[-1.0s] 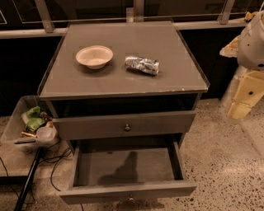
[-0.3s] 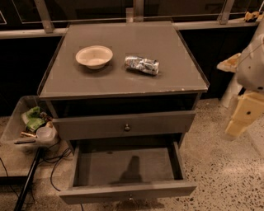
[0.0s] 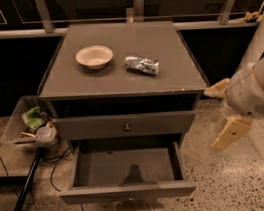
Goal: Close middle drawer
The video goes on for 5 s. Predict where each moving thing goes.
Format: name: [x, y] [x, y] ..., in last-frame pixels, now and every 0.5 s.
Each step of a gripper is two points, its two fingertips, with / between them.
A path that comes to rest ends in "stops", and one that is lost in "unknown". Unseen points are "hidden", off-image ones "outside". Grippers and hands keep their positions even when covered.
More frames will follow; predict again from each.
robot gripper: [205, 93]/[214, 147] [193, 128]/[196, 155] [189, 149]/[188, 156] [186, 153]/[186, 160] [180, 167]/[180, 171] [177, 181]/[177, 185] [176, 190]/[177, 193] [177, 184]/[177, 188] [175, 183]/[175, 188] [167, 188]/[168, 192] [162, 193]/[162, 196]

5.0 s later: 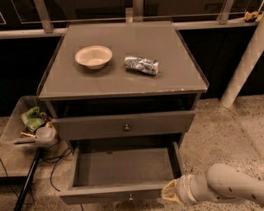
gray drawer with metal knob: [127, 171] [127, 171] [127, 171] [127, 171] [127, 171] [127, 171] [127, 171] [127, 161] [127, 154] [127, 153] [127, 149]
robot gripper: [162, 193]/[162, 196] [160, 195]/[160, 198] [158, 197]/[159, 201] [159, 198]/[159, 201] [159, 198]/[159, 201] [159, 196]/[160, 203] [160, 192]/[160, 209] [160, 182]/[162, 209] [149, 177]/[148, 198] [144, 173]/[144, 177] [144, 168]/[144, 171]

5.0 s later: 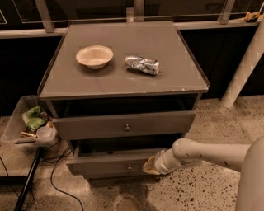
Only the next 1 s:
robot gripper: [144, 168]/[144, 171] [144, 166]/[144, 173] [144, 162]/[144, 179]

